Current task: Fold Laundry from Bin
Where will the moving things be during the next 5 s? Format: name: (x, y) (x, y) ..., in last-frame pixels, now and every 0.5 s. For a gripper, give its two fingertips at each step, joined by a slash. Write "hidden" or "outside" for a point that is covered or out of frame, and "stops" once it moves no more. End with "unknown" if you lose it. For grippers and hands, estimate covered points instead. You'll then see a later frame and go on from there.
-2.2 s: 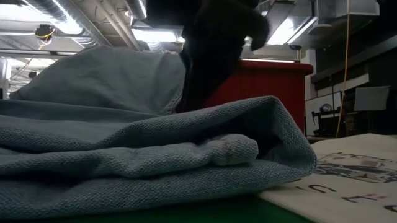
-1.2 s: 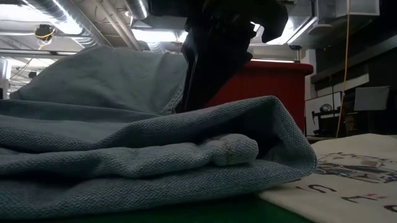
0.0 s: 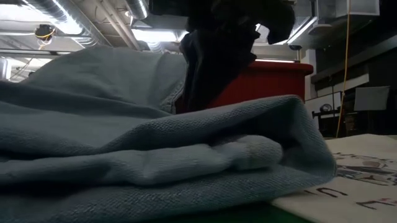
loose light blue denim garment: (127, 85) (127, 85) (127, 85) (127, 85) (127, 85) (127, 85) (127, 85) (130, 84) (142, 79) (155, 73) (160, 69)
left gripper: outside outside outside outside outside (131, 54)/(141, 42) (125, 62)/(136, 48) (116, 62)/(126, 50) outside outside outside
right gripper: (184, 124)/(192, 129) (195, 123)/(207, 128) (209, 111)/(225, 115) (218, 72)/(233, 72) (218, 50)/(224, 48) (237, 72)/(246, 73) (241, 84)/(252, 85) (237, 83)/(247, 83) (231, 47)/(238, 47) (224, 11)/(228, 11) (217, 5)/(222, 5)

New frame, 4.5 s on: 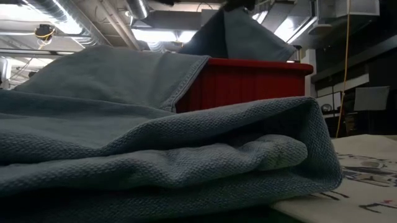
loose light blue denim garment: (155, 73) (160, 69) (166, 64) (177, 61) (187, 57) (198, 60) (211, 87) (209, 97) (208, 100) (219, 102) (236, 103)
left gripper: outside outside (194, 25)/(197, 22) (194, 20)/(198, 17) (195, 14)/(199, 12) (197, 17)/(202, 15) (206, 57)/(211, 54) (202, 73)/(206, 71) (198, 78)/(203, 77) (207, 74)/(212, 72) (216, 67)/(221, 64)
right gripper: (224, 11)/(228, 11) (217, 5)/(222, 5) (212, 0)/(217, 0) outside outside outside (268, 61)/(272, 60) (255, 66)/(259, 65) (248, 69)/(252, 68) (265, 69)/(270, 68) (287, 69)/(292, 68)

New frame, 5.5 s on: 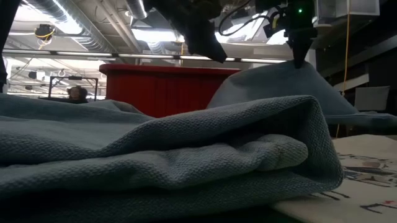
loose light blue denim garment: (257, 104) (257, 104) (255, 110) (252, 115) (251, 118) (251, 118) (252, 117) (253, 117) (258, 109) (263, 99) (251, 91)
left gripper: (221, 63)/(226, 57) (201, 71)/(205, 66) (196, 88)/(200, 84) (191, 105)/(195, 102) (189, 112)/(194, 110) (190, 112)/(194, 110) (190, 112)/(194, 110) (190, 112)/(195, 110) (194, 114)/(198, 111) (196, 119)/(202, 115) (204, 116)/(212, 110)
right gripper: (296, 68)/(300, 68) (295, 69)/(300, 68) (307, 72)/(313, 71) (319, 75)/(325, 73) (326, 90)/(332, 89) (312, 99)/(317, 98) (312, 100)/(317, 100) (316, 101)/(321, 100) (311, 83)/(316, 81) (303, 59)/(308, 58) (281, 35)/(286, 35)

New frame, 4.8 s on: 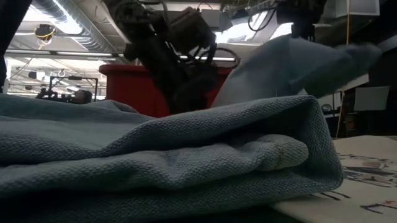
loose light blue denim garment: (259, 92) (239, 90) (237, 91) (235, 92) (235, 92) (236, 90) (237, 88) (253, 87) (270, 88) stops
left gripper: (194, 131)/(202, 127) (220, 94)/(227, 85) (236, 71)/(240, 60) (252, 48)/(252, 34) (259, 36)/(258, 24) (260, 31)/(260, 23) (261, 26)/(262, 22) (260, 6)/(261, 4) (258, 2)/(259, 0) stops
right gripper: (294, 43)/(300, 43) (261, 22)/(265, 22) (258, 20)/(263, 20) (255, 18)/(260, 19) (255, 17)/(260, 18) (256, 17)/(261, 18) (258, 16)/(263, 17) (277, 40)/(284, 36) (282, 24)/(287, 15) (284, 40)/(286, 28) (287, 66)/(285, 52)

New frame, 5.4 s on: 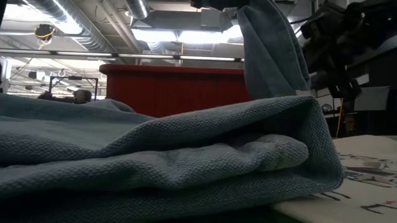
loose light blue denim garment: (270, 88) (269, 88) (264, 87) (262, 85) (265, 82) (256, 88) (221, 108) (204, 119) (200, 120) (198, 122) (195, 123)
left gripper: (257, 2)/(259, 0) (257, 2)/(259, 0) (257, 3)/(258, 0) (255, 3)/(256, 0) (254, 2)/(255, 0) (247, 11)/(249, 7) (205, 68)/(209, 65) (181, 98)/(185, 94) (164, 108)/(173, 104) (154, 103)/(164, 97) (157, 99)/(165, 92)
right gripper: (288, 87)/(284, 71) (286, 89)/(282, 76) (281, 86)/(279, 80) (273, 52)/(272, 48) (257, 6)/(257, 2) (242, 15)/(243, 11) (211, 53)/(211, 48) (193, 79)/(192, 75) (188, 86)/(187, 83) (188, 84)/(187, 73) (212, 90)/(213, 78)

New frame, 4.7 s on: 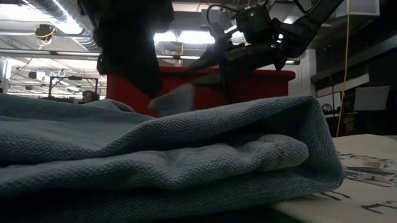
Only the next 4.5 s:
folded light blue jeans: (161, 159) (161, 159) (161, 159) (161, 159) (161, 159) (166, 160) (172, 161) (175, 162) stops
white printed shirt: (358, 177) (358, 177) (358, 177) (358, 177) (358, 177) (362, 178) (368, 180) (371, 181) stops
left gripper: (152, 97)/(161, 89) (160, 100)/(168, 93) (167, 102)/(174, 97) (175, 104)/(181, 101) (174, 106)/(181, 103) (172, 111)/(179, 109) (168, 118)/(176, 116) (167, 125)/(176, 123) (168, 129)/(179, 128) (169, 133)/(180, 131)
right gripper: (188, 82)/(188, 68) (228, 95)/(230, 85) (267, 108)/(273, 103) (307, 121)/(315, 121) (299, 131)/(308, 131) (308, 136)/(317, 136) (321, 139)/(330, 139) (323, 141)/(332, 141) (309, 140)/(318, 140) (306, 142)/(316, 142)

